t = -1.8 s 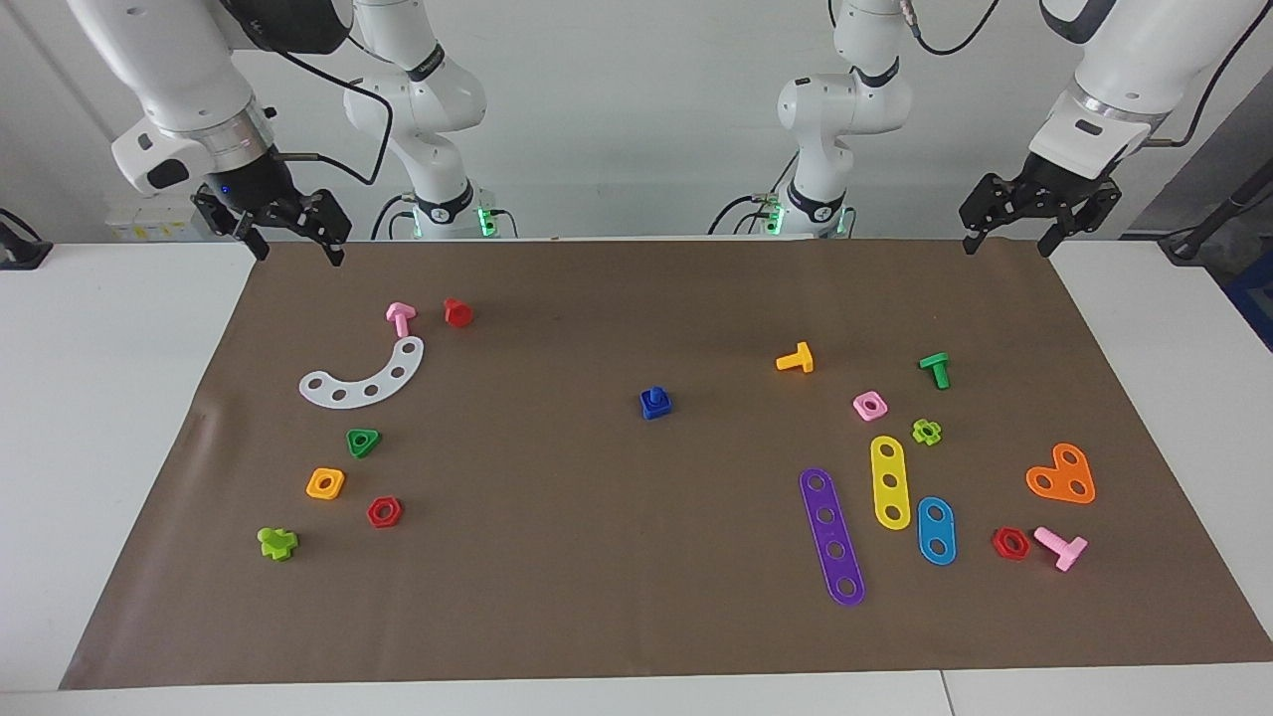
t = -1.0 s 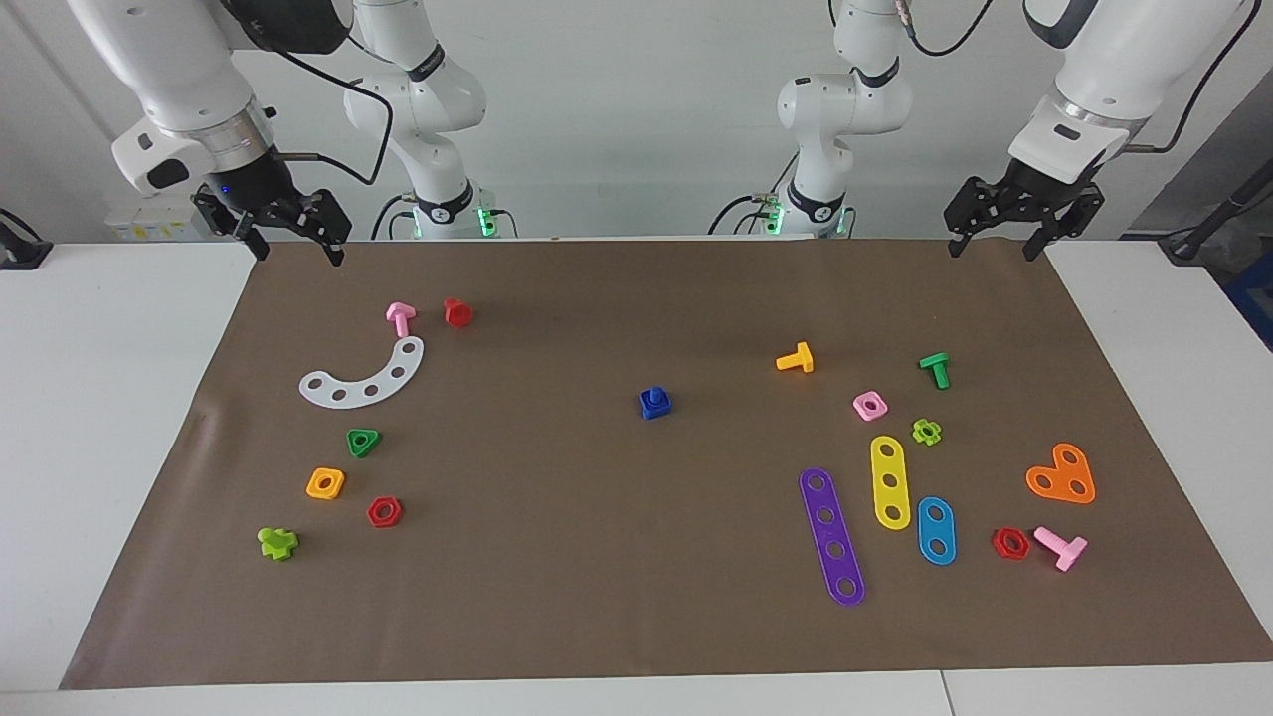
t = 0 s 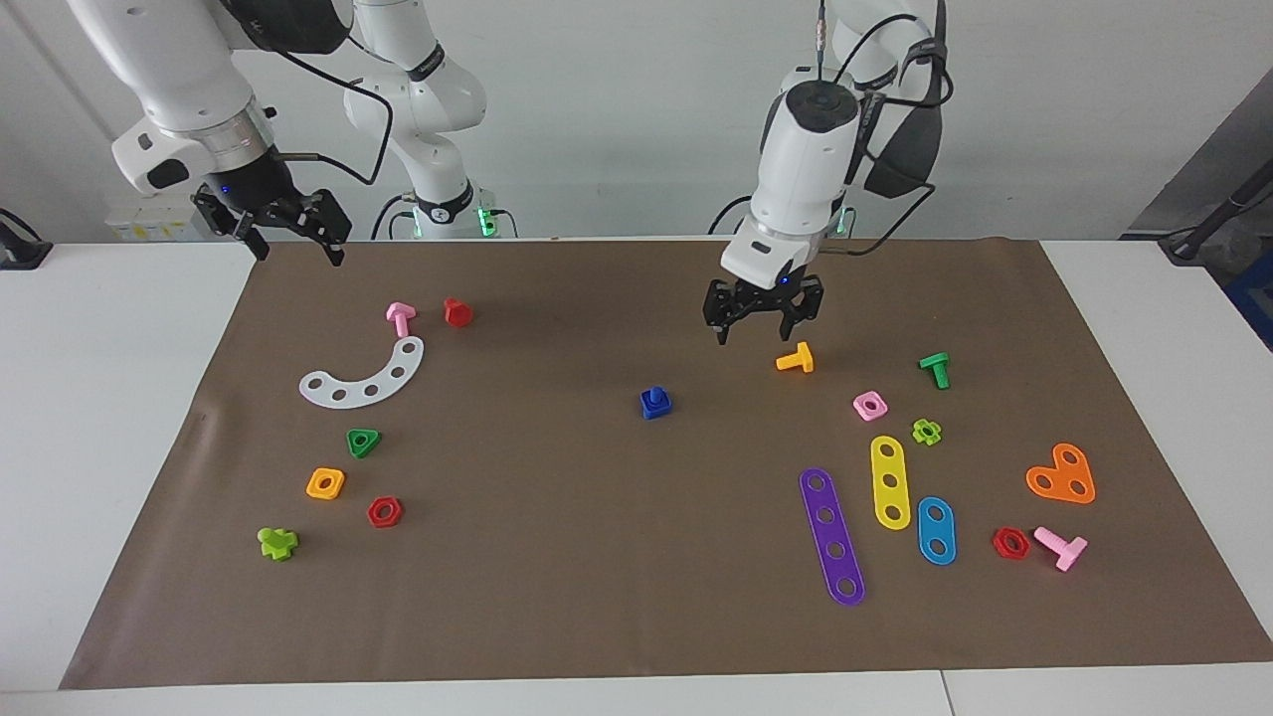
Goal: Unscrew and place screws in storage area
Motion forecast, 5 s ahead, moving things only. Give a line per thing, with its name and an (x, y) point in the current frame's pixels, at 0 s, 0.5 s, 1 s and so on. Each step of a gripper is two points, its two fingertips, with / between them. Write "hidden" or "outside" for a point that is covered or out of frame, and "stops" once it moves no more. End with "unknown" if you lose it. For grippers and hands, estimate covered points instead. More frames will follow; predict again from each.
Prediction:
blue square nut: (654, 400) (654, 400) (654, 400) (654, 400) (654, 400) (655, 400) (659, 397) (665, 386) (700, 392) (775, 425) (804, 433)
robot's left gripper: (724, 339)/(781, 335) (681, 369)/(735, 364) (652, 388)/(703, 381) (633, 402)/(682, 395) (634, 407)/(677, 400) (638, 408)/(674, 403) (645, 409)/(670, 405) (649, 397)/(675, 393) (670, 392)/(697, 387) (765, 434)/(791, 430) (790, 439)/(816, 437)

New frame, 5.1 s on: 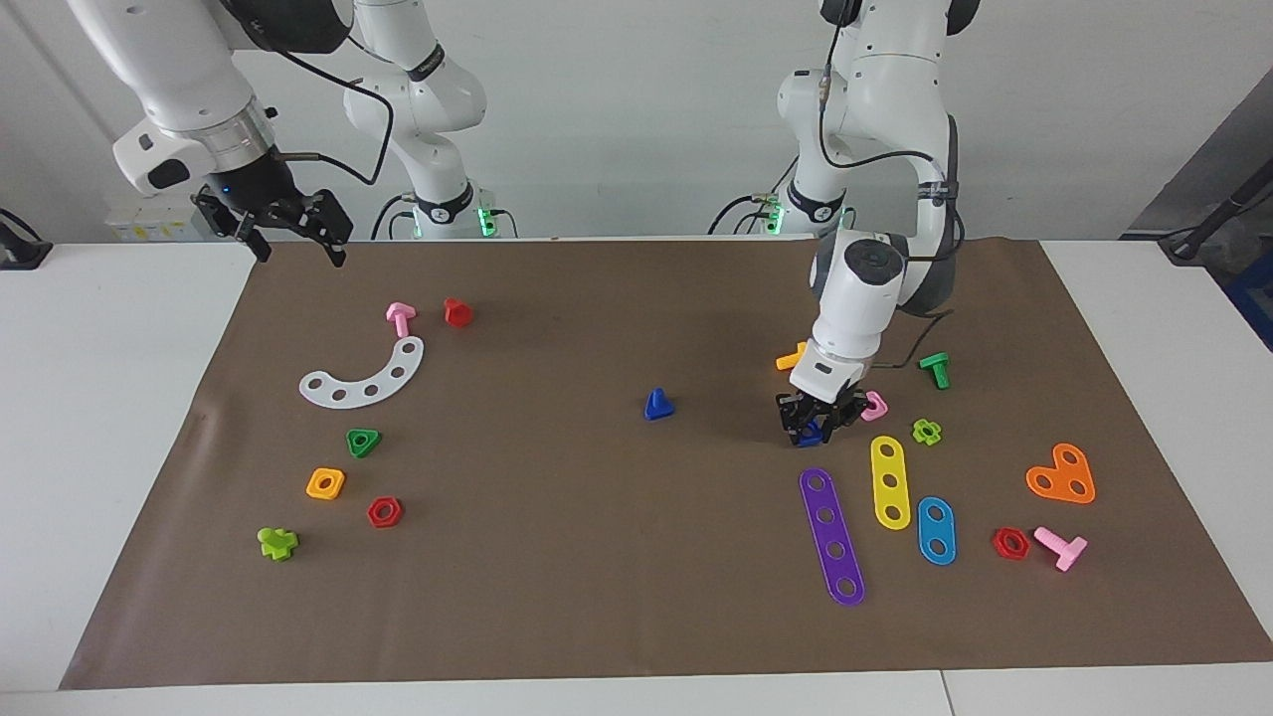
blue triangular-head screw: (658, 406) (658, 406) (658, 406) (658, 406) (658, 406) (658, 406) (658, 406) (658, 406) (660, 406) (659, 407) (613, 392)
robot's left gripper: (794, 438)/(820, 436) (789, 432)/(837, 430) (842, 398)/(902, 397) (931, 352)/(998, 354) (975, 292)/(1049, 294) (967, 279)/(1040, 282) stops
robot's right gripper: (269, 258)/(339, 262) (354, 270)/(425, 269) (485, 317)/(550, 317) (601, 377)/(661, 375) (633, 389)/(686, 387) (630, 399)/(674, 398) (640, 397)/(670, 396) (643, 402)/(671, 401) (648, 402)/(669, 400) (652, 403)/(662, 402) (605, 385)/(617, 385)

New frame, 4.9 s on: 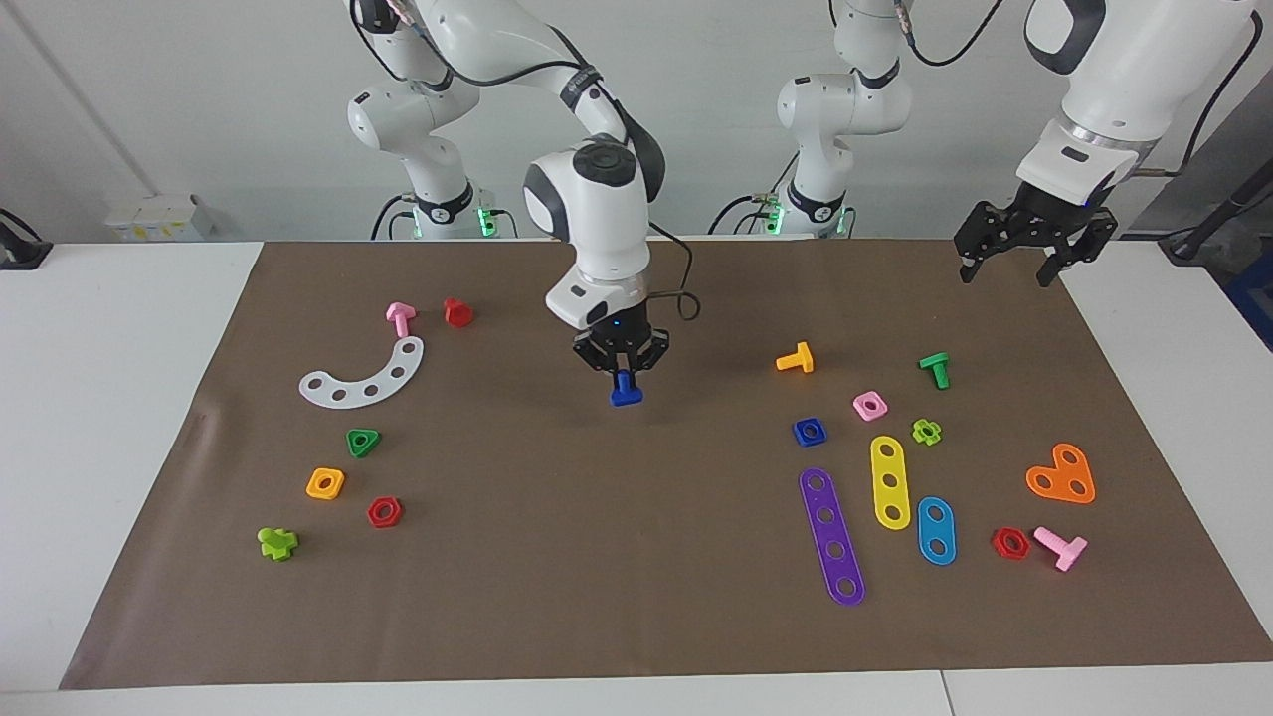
blue triangular-head screw: (625, 390) (521, 407) (417, 425) (423, 427) stops
robot's right gripper: (616, 386)/(628, 386) (480, 408)/(493, 408) (407, 418)/(419, 418) (418, 420)/(429, 420) (412, 420)/(437, 420) (378, 416)/(436, 415) (288, 339)/(353, 342) (232, 276)/(297, 283) (247, 264)/(317, 268) (242, 257)/(313, 263) (254, 258)/(327, 262)

